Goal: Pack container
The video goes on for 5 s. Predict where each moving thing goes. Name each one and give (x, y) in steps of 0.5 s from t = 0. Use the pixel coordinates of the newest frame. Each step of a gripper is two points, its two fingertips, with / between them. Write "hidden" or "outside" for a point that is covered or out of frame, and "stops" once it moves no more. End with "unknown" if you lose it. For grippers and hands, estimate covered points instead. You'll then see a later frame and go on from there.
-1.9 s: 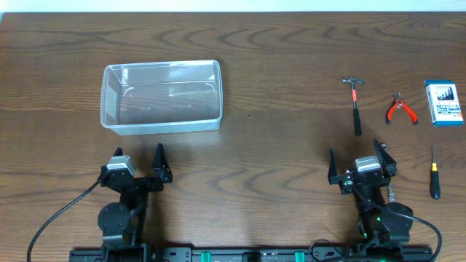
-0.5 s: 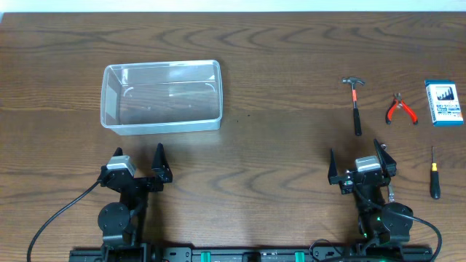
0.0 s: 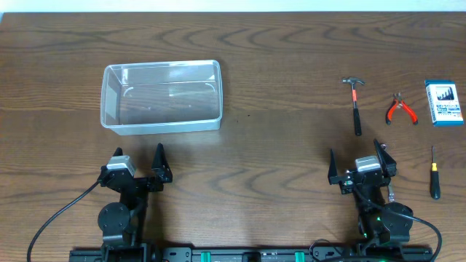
robot's left gripper: (125, 148)/(160, 144) (125, 148)/(160, 144) (125, 148)/(160, 144) (125, 148)/(160, 144) (124, 148)/(159, 144) (143, 149)/(175, 150) (103, 96)/(147, 95) (83, 86)/(128, 79) (88, 91)/(131, 84) (89, 91)/(132, 84) (85, 94)/(129, 87)
robot's right gripper: (331, 150)/(372, 141) (331, 150)/(372, 141) (331, 150)/(372, 141) (331, 150)/(372, 141) (331, 150)/(371, 141) (322, 154)/(360, 140) (309, 163)/(344, 143) (306, 168)/(337, 145) (305, 168)/(333, 150) (310, 117)/(348, 110) (254, 115)/(288, 102)

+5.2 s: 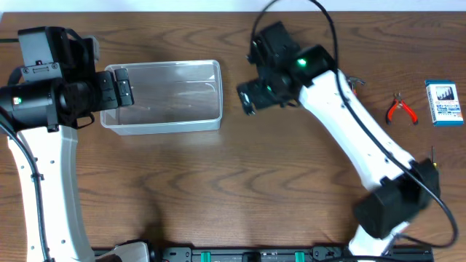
clear plastic container: (162, 97) (162, 97) (162, 97) (162, 97) (162, 97) (162, 97) (162, 97) (162, 97) (164, 97) (170, 96) (180, 100)
robot's left gripper: (84, 93)/(128, 85) (85, 96)/(129, 89) (86, 100)/(130, 92) (86, 103)/(130, 94) (87, 106)/(131, 98) stops
robot's right gripper: (240, 100)/(275, 90) (221, 82)/(257, 76) (222, 89)/(256, 84) (211, 89)/(246, 87) (215, 94)/(248, 96) (214, 91)/(246, 93) (216, 100)/(246, 101) (219, 101)/(245, 101) (223, 91)/(237, 91) (228, 91)/(231, 91) (233, 93)/(234, 93)

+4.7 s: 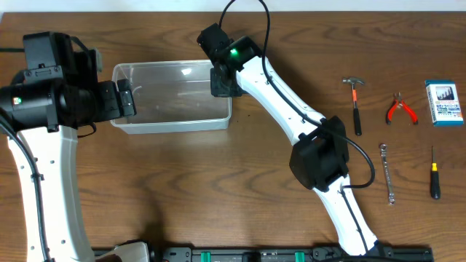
clear plastic container: (172, 96) (186, 103) (224, 111) (244, 103) (261, 101) (264, 105) (267, 107) (268, 110) (270, 112) (276, 112) (277, 113)
robot's right gripper: (229, 91)/(230, 91) (245, 98)/(246, 98) (282, 102)/(283, 101) (290, 94)/(291, 94) (320, 91)/(321, 91) (325, 98)/(326, 98) (327, 97)/(328, 97) (327, 99)/(328, 98) (326, 105)/(326, 105) (336, 106)/(337, 106) (334, 110)/(335, 110)

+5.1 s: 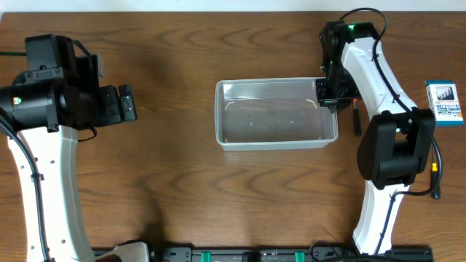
robot's right gripper: (333, 112)/(334, 112) (333, 112)/(334, 112) (332, 112)/(334, 112) (333, 111)/(335, 111) (334, 111)/(336, 110) (334, 111)/(336, 110) (334, 111)/(335, 111) (334, 110)/(336, 110) (331, 110)/(339, 110) (327, 113)/(342, 112) (332, 95)/(369, 94)

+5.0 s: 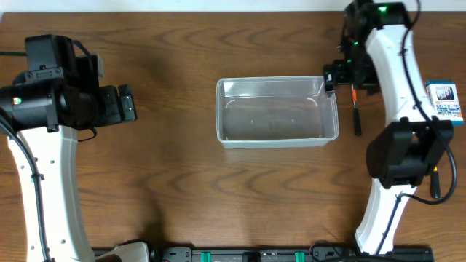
robot's right gripper: (332, 95)/(369, 94) (352, 83)/(389, 79) (352, 75)/(388, 71) (350, 84)/(384, 83) (346, 85)/(379, 84) (343, 90)/(375, 90) (342, 90)/(374, 91) (342, 91)/(373, 92) (342, 92)/(373, 91) stops

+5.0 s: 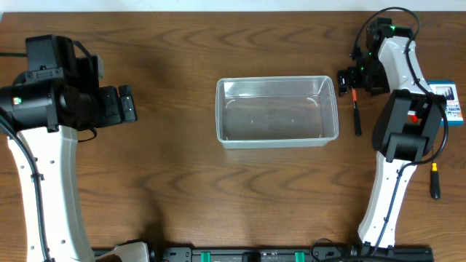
small hammer with orange and black handle: (355, 106) (355, 106) (355, 106) (356, 106) (357, 106) (366, 88) (356, 75) (318, 85) (294, 94) (287, 111) (283, 116)
robot's right gripper: (341, 95)/(371, 94) (345, 94)/(367, 94) (350, 93)/(362, 93) (353, 92)/(358, 92) (354, 93)/(356, 93) (359, 78)/(361, 78) (338, 58)/(340, 57) (285, 78)/(286, 76) (277, 89)/(278, 86) (269, 98)/(271, 93) (266, 105)/(271, 97)

